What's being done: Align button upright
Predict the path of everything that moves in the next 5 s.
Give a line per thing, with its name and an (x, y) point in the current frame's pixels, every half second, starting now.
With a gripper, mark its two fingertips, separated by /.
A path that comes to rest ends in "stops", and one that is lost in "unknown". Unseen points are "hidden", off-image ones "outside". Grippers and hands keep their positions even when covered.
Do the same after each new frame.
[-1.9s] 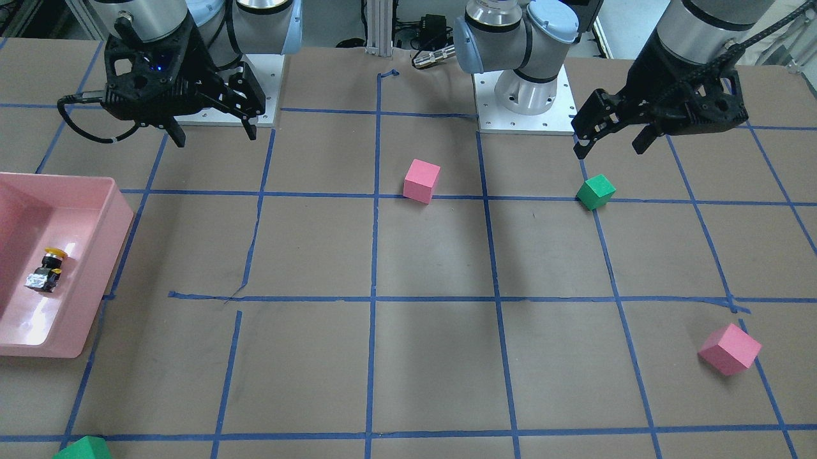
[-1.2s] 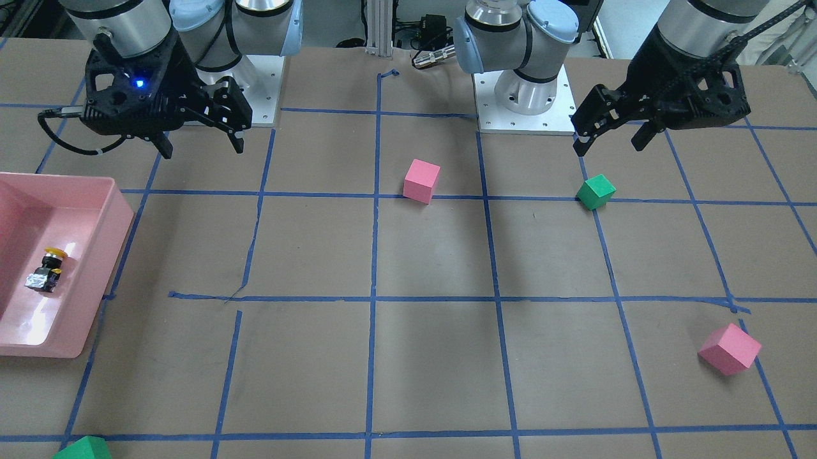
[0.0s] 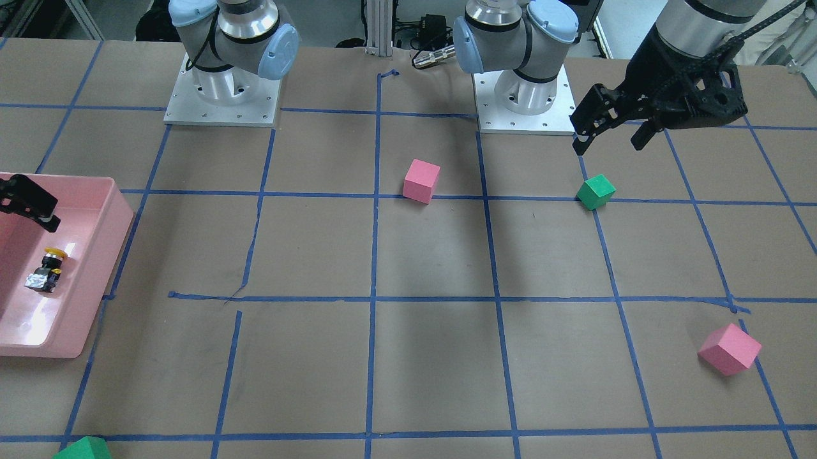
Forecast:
robot's left gripper: (630, 149)/(579, 152) (630, 148)/(579, 151) (628, 149)/(577, 151) (628, 149)/(576, 152) (627, 150)/(576, 153) (626, 150)/(574, 153) (602, 140)/(546, 139) stops
robot's right gripper: (39, 238)/outside (46, 247)/outside (54, 250)/(5, 241) (56, 252)/(7, 243) (57, 255)/(9, 246) (59, 256)/(11, 247) (56, 262)/(10, 253) (58, 265)/(12, 255) stops

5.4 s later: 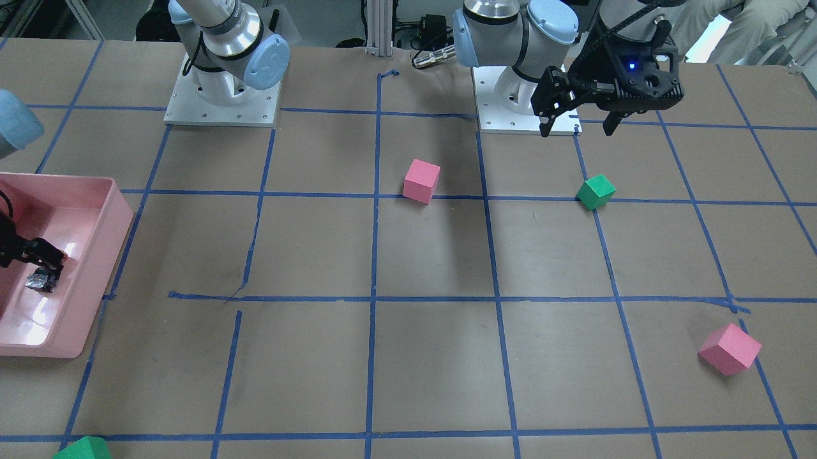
yellow-capped black push button: (46, 270) (46, 270) (46, 270) (46, 270) (46, 270) (46, 270) (46, 270) (23, 258) (5, 247) hidden hidden
robot's right gripper: (58, 272)/(11, 264) (65, 274)/(17, 271) (66, 275)/(19, 272) (68, 280)/(20, 278) (70, 280)/(24, 278) (67, 281)/(35, 280) (57, 281)/(35, 281) (16, 269)/outside (31, 267)/(4, 267) (184, 272)/(157, 272) (324, 277)/(300, 277)

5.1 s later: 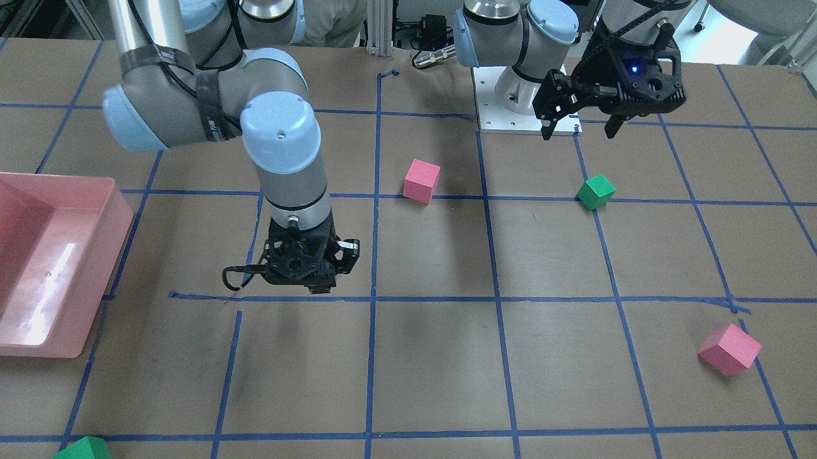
robot's left gripper: (604, 137)/(547, 137) (604, 137)/(548, 138) (604, 137)/(548, 138) (603, 138)/(547, 138) (604, 138)/(547, 138) (603, 138)/(547, 138) (602, 138)/(546, 139) (603, 140)/(547, 139) (600, 153)/(543, 150) (572, 189)/(519, 184) (541, 222)/(488, 214)
robot's right gripper: (345, 283)/(322, 283) (395, 295)/(374, 296) (400, 297)/(379, 298) (407, 288)/(366, 292) (337, 242)/(278, 250) (232, 163)/(161, 165) (215, 163)/(143, 165) (206, 163)/(133, 166) stops

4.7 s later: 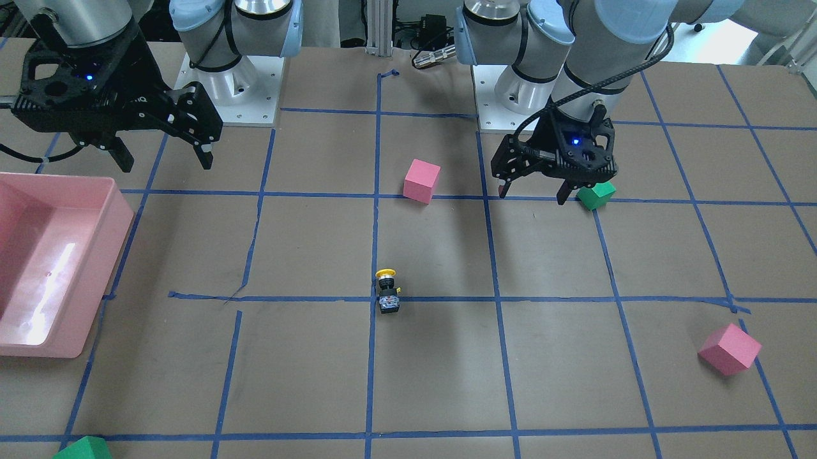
yellow-capped black push button: (388, 292) (388, 292) (388, 292) (388, 292) (388, 292) (388, 292) (386, 293) (380, 294) (379, 280) (379, 264) (378, 258)
robot's left gripper: (556, 203)/(503, 197) (524, 228)/(472, 222) (471, 236)/(422, 231) (440, 236)/(393, 237) (417, 259)/(371, 258) (408, 281)/(364, 278) (401, 290)/(364, 288) (385, 295)/(369, 294) (383, 280)/(367, 282) (377, 259)/(367, 269) (367, 247)/(362, 260)

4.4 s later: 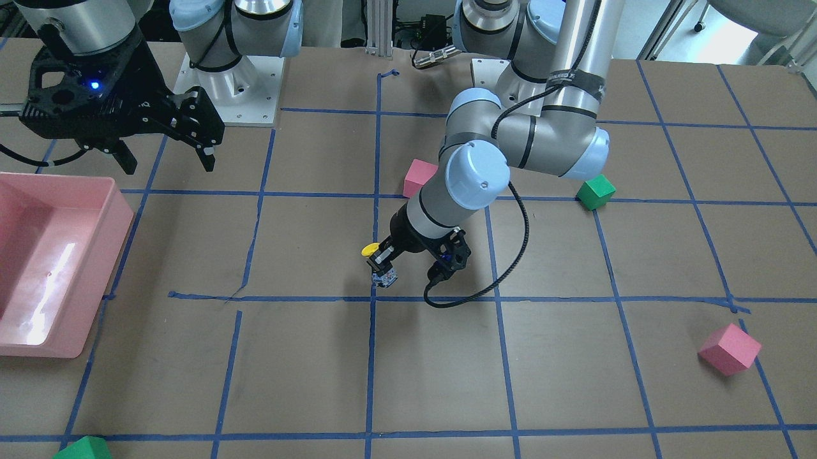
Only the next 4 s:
robot's left gripper: (379, 261)/(369, 269) (366, 248)/(361, 261) (374, 243)/(370, 257) (375, 246)/(371, 259) (376, 246)/(371, 260) (386, 239)/(376, 272) (436, 252)/(420, 291) (557, 247)/(519, 270) (621, 205)/(565, 207)

